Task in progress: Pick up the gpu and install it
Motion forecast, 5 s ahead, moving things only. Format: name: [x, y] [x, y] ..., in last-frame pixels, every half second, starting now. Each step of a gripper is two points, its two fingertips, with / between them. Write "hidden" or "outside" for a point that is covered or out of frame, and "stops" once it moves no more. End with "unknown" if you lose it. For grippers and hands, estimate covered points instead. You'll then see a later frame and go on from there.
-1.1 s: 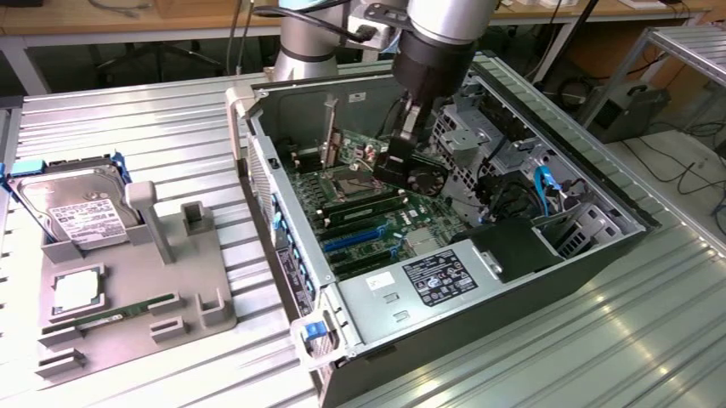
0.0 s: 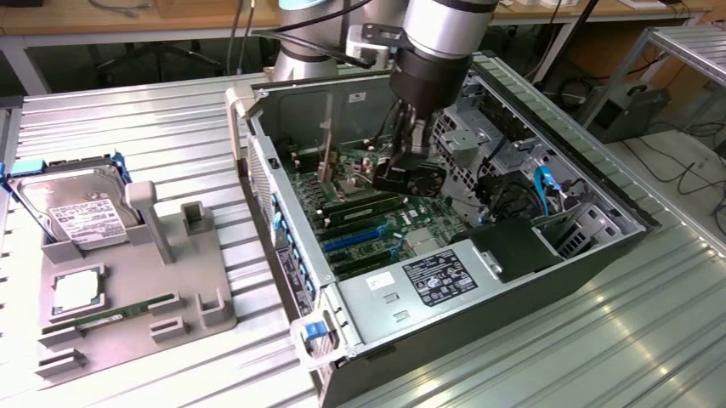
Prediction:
graphics card: [387, 169] [386, 173] [385, 177] [384, 181] [381, 186] [375, 196] [368, 206] [364, 212] [361, 215] stops
gripper: [394, 168]/[394, 177] [393, 172]/[394, 181] [391, 177]/[394, 186] [390, 181]/[394, 189] [387, 186]/[392, 195] [379, 195]/[384, 204] [375, 208]/[380, 217] [371, 211]/[376, 220] [367, 214]/[372, 224] stops

